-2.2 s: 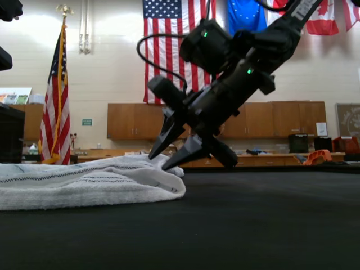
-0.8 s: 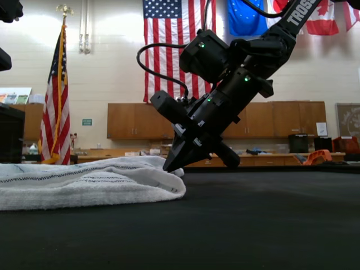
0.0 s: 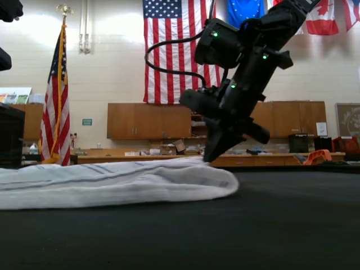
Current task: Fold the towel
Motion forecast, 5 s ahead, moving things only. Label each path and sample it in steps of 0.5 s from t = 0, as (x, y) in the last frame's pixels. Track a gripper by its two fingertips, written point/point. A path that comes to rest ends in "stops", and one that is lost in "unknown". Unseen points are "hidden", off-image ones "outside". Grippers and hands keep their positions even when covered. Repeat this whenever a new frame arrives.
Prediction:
white striped towel: (111, 184) (134, 186) (144, 185) (146, 183) (147, 181) (147, 181) (147, 181) (147, 181) (147, 181) (145, 184) (145, 184)
right gripper: (204, 161)/(209, 163) (230, 167)/(235, 168) (237, 161)/(241, 163) (229, 149)/(233, 151) (224, 142)/(228, 143) (224, 142)/(228, 143) (224, 142)/(228, 143) (224, 142)/(227, 143) (222, 140)/(226, 142) (222, 140)/(227, 143) (220, 139)/(229, 143)

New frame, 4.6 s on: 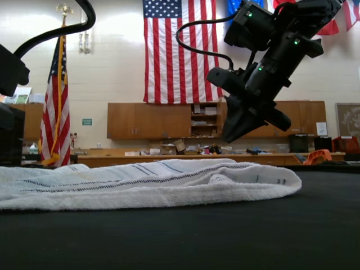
right gripper: (222, 140)/(227, 143) (220, 138)/(229, 143) (219, 138)/(228, 143) (218, 138)/(227, 143) (219, 138)/(227, 143) (219, 138)/(228, 143) (219, 138)/(228, 143) (221, 140)/(230, 144) (221, 141)/(230, 145) (227, 132)/(237, 140) (234, 122)/(246, 135)

